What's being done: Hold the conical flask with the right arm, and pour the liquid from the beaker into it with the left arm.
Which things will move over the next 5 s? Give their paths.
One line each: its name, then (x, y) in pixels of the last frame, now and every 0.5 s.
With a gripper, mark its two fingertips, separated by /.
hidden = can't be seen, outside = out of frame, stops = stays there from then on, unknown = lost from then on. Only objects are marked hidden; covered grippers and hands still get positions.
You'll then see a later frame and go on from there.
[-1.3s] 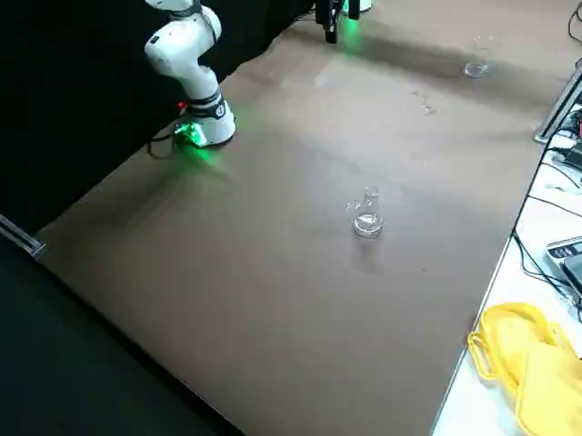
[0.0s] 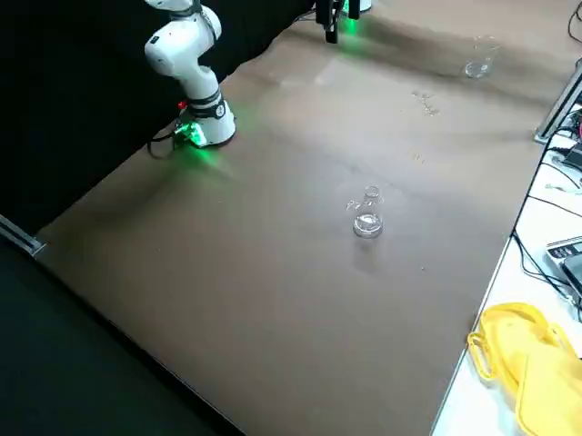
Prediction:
robot's left gripper: outside outside outside/(526, 3) (501, 15)/(522, 21) (484, 33)/(504, 41) (479, 41)/(501, 47) (473, 51)/(495, 56) (479, 54)/(503, 58) (473, 59)/(496, 64) (472, 61)/(495, 66) (471, 64)/(493, 68)
robot's right gripper: (333, 44)/(353, 22) (333, 44)/(353, 22) (333, 44)/(353, 22) (333, 44)/(353, 22) (335, 43)/(354, 21) (341, 41)/(359, 18) (342, 37)/(360, 15) (343, 40)/(361, 18) (356, 49)/(369, 27) (379, 88)/(379, 63) (388, 126)/(377, 97)

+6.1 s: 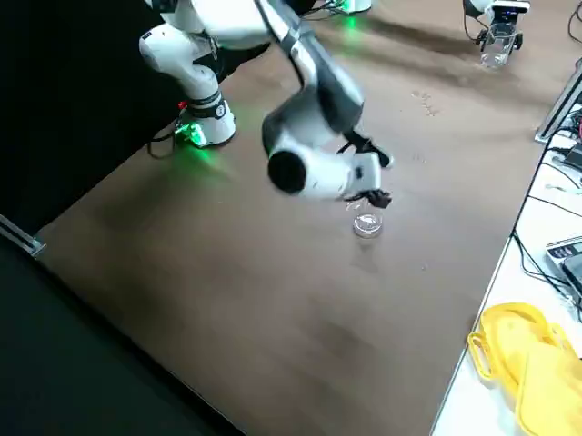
glass conical flask: (368, 214) (368, 214) (368, 214) (368, 214) (367, 213) (367, 212) (377, 199) (392, 180) (408, 161) (418, 134) (426, 105)
glass beaker: (497, 46) (500, 41) (502, 36) (500, 35) (495, 36) (491, 37) (486, 37) (480, 37) (475, 37) (469, 39) (464, 42)
robot's left gripper: (487, 47)/(512, 49) (491, 40)/(517, 44) (490, 37)/(516, 43) (485, 36)/(512, 42) (480, 37)/(506, 43) (476, 38)/(502, 45) (473, 38)/(500, 44) (471, 38)/(498, 43) (463, 39)/(490, 44) (456, 44)/(484, 47) (453, 45)/(481, 48)
robot's right gripper: (383, 199)/(357, 177) (372, 215)/(349, 194) (378, 206)/(354, 188) (379, 199)/(357, 185) (378, 197)/(361, 187) (376, 196)/(365, 189) (382, 192)/(371, 185) (400, 164)/(388, 158) (421, 145)/(409, 141) (433, 108)/(422, 103) (440, 88)/(431, 83)

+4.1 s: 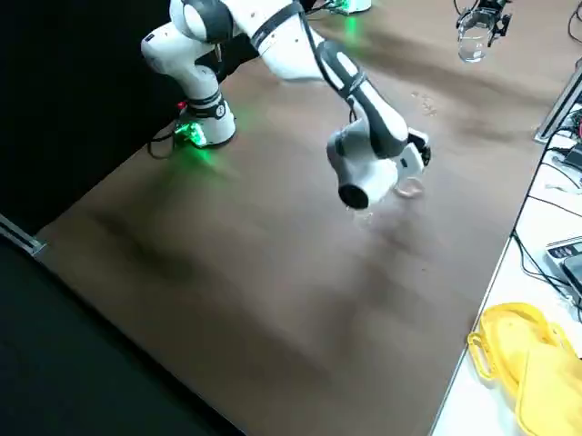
glass conical flask: (410, 159) (419, 130) (427, 101) (427, 97) (426, 94) (425, 89) (425, 85) (429, 85) stops
glass beaker: (474, 37) (469, 40) (464, 42) (463, 46) (464, 48) (464, 48) (465, 49) (463, 50) stops
robot's left gripper: (462, 40)/(489, 44) (456, 43)/(483, 46) (453, 46)/(480, 48) stops
robot's right gripper: (425, 140)/(413, 135) (434, 106)/(423, 100) (440, 87)/(431, 82) (440, 89)/(430, 84) (436, 78)/(427, 74) (435, 79)/(426, 74) (438, 75)/(430, 70) (443, 77)/(435, 71) stops

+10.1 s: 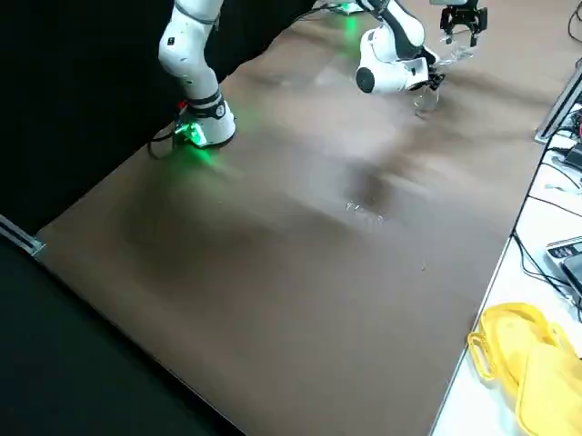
glass conical flask: (428, 87) (428, 87) (428, 87) (428, 87) (429, 88) (429, 88) (429, 89) (430, 108) (430, 130) (428, 148) (413, 153)
glass beaker: (457, 45) (457, 45) (457, 45) (457, 45) (460, 38) (465, 29) (470, 20) (475, 25) (481, 32) (484, 39) (479, 47)
robot's left gripper: (450, 44)/(473, 46) (450, 44)/(472, 46) (451, 43)/(473, 46) (451, 43)/(473, 45) (453, 42)/(478, 44) (449, 31)/(475, 36) (460, 17)/(486, 24) (474, 17)/(499, 24) (479, 32)/(503, 38) (473, 39)/(496, 44) (468, 48)/(490, 53)
robot's right gripper: (442, 77)/(434, 72) (442, 77)/(434, 72) (442, 77)/(434, 72) (442, 77)/(434, 72) (442, 77)/(434, 72) (442, 77)/(434, 72) (443, 78)/(435, 72) (450, 94)/(443, 88) (447, 122)/(440, 116) (439, 136)/(430, 130) (424, 142)/(415, 136)

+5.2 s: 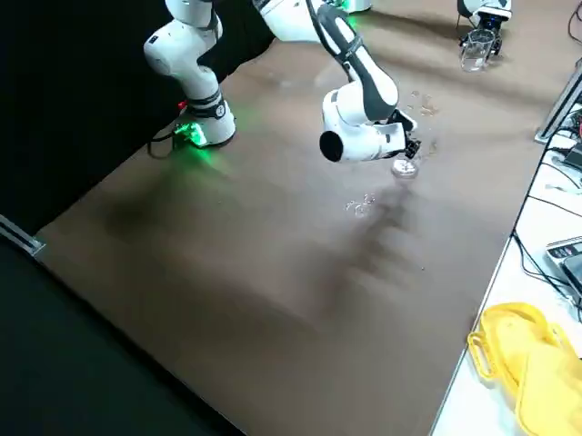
glass conical flask: (407, 154) (380, 172) (356, 193) (352, 197) stops
robot's left gripper: (466, 51)/(488, 56) (470, 50)/(492, 55) (478, 44)/(500, 48) (497, 10)/(516, 20) outside outside outside outside outside outside outside
robot's right gripper: (414, 146)/(405, 139) (390, 163)/(380, 157) (365, 184)/(354, 178) (362, 186)/(352, 179) (369, 189)/(344, 175) (363, 199)/(336, 184) (378, 185)/(352, 162) (391, 151)/(373, 121) (396, 134)/(386, 103) (387, 97)/(391, 69) (371, 74)/(383, 47)

